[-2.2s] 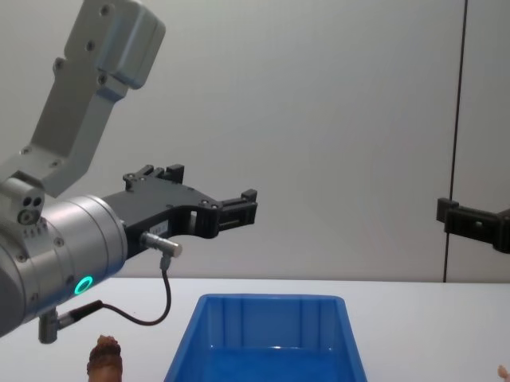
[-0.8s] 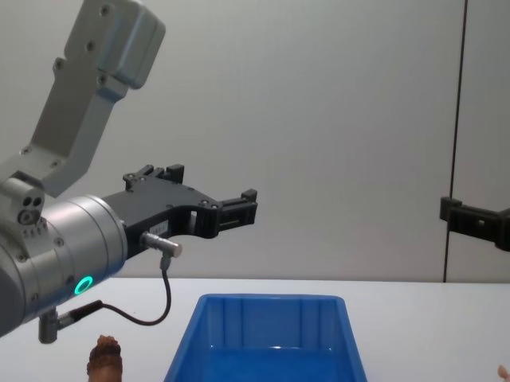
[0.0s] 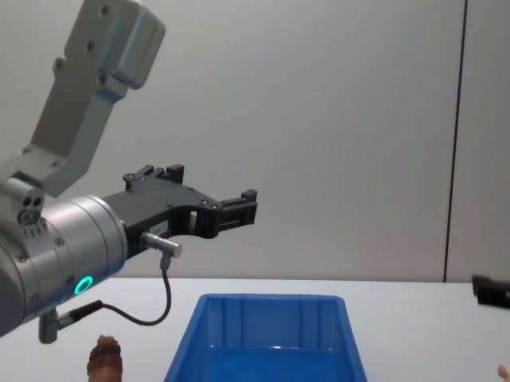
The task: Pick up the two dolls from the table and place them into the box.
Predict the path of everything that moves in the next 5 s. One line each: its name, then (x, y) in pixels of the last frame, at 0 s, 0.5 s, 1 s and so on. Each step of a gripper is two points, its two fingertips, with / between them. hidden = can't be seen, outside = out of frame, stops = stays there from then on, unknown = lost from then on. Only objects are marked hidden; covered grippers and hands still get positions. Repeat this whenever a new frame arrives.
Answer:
pink toy pig: (505, 375) (505, 375) (505, 375) (505, 375) (507, 369) (502, 331) (464, 297) (391, 285) (314, 324) (256, 379) (256, 379)
right gripper: (478, 285)/(508, 267) (500, 350)/(508, 334) outside outside outside (494, 326)/(508, 314) (459, 312)/(485, 299) (385, 301)/(418, 287) (306, 312)/(351, 289) (259, 330)/(320, 296) (326, 342)/(390, 310)

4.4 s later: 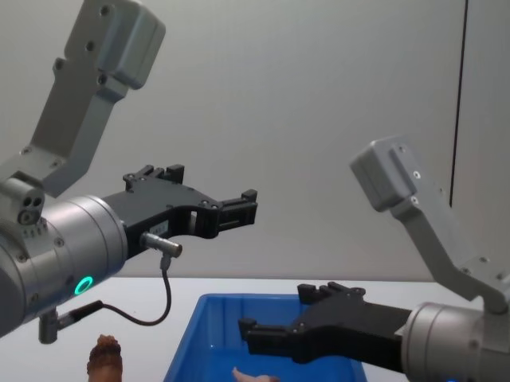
pink toy pig: (256, 379) (256, 379) (256, 379) (256, 379) (256, 379) (256, 379) (256, 379) (256, 379) (254, 378) (245, 376) (245, 376)
round blue toy: hidden hidden hidden hidden hidden hidden (414, 372) (386, 314) (331, 300) (279, 374) (280, 375)
right gripper: (245, 328)/(306, 293) (313, 339)/(376, 307) (380, 351)/(447, 321) (418, 371)/(486, 345) (417, 380)/(474, 371) (411, 374)/(452, 369) (406, 361)/(429, 353) (377, 297)/(401, 291) (325, 273)/(352, 265) (290, 311)/(333, 293) (332, 321)/(387, 301)

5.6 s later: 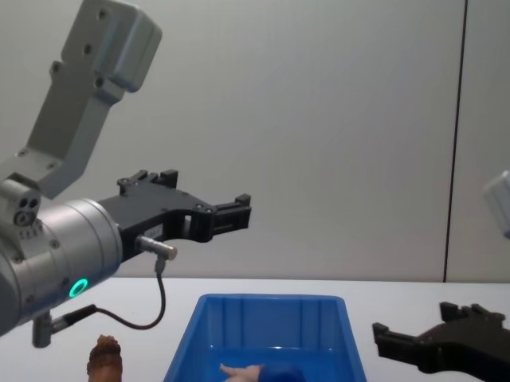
brown toy lion: (105, 365) (105, 365) (105, 365) (105, 365) (105, 365) (105, 365) (102, 365) (100, 356) (115, 308) (161, 245) (213, 287)
left gripper: (171, 176)/(245, 203) (132, 202)/(208, 221) (83, 259)/(161, 267) (58, 312)/(133, 314) (58, 343)/(128, 345) (65, 360)/(129, 365) (74, 373)/(121, 377) (89, 371)/(114, 371) (106, 317)/(130, 321) (154, 256)/(178, 260) (184, 238)/(220, 243)
right gripper: (379, 332)/(448, 310) (397, 335)/(467, 314) (403, 336)/(473, 315) stops

